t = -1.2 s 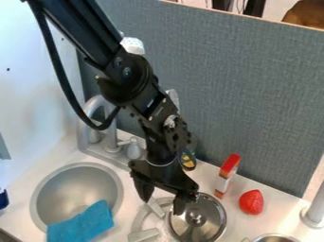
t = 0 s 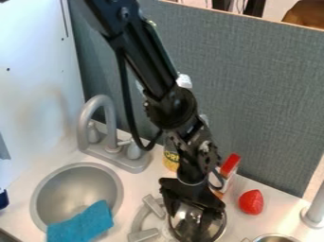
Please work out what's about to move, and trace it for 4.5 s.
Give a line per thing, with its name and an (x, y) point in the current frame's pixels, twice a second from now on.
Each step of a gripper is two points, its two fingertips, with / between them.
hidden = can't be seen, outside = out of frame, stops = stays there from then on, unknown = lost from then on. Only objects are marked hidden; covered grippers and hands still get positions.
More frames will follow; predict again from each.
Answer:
round steel pot lid: (196, 218) (196, 219) (195, 220) (195, 222) (218, 225) (247, 228) (272, 234) (286, 240) (283, 240) (279, 240)
black robot gripper: (172, 216)/(203, 231) (177, 218)/(201, 231) (181, 221)/(200, 230) (186, 223)/(198, 230) (210, 228)/(222, 234) (240, 232)/(253, 239) (258, 235)/(271, 240) outside outside outside

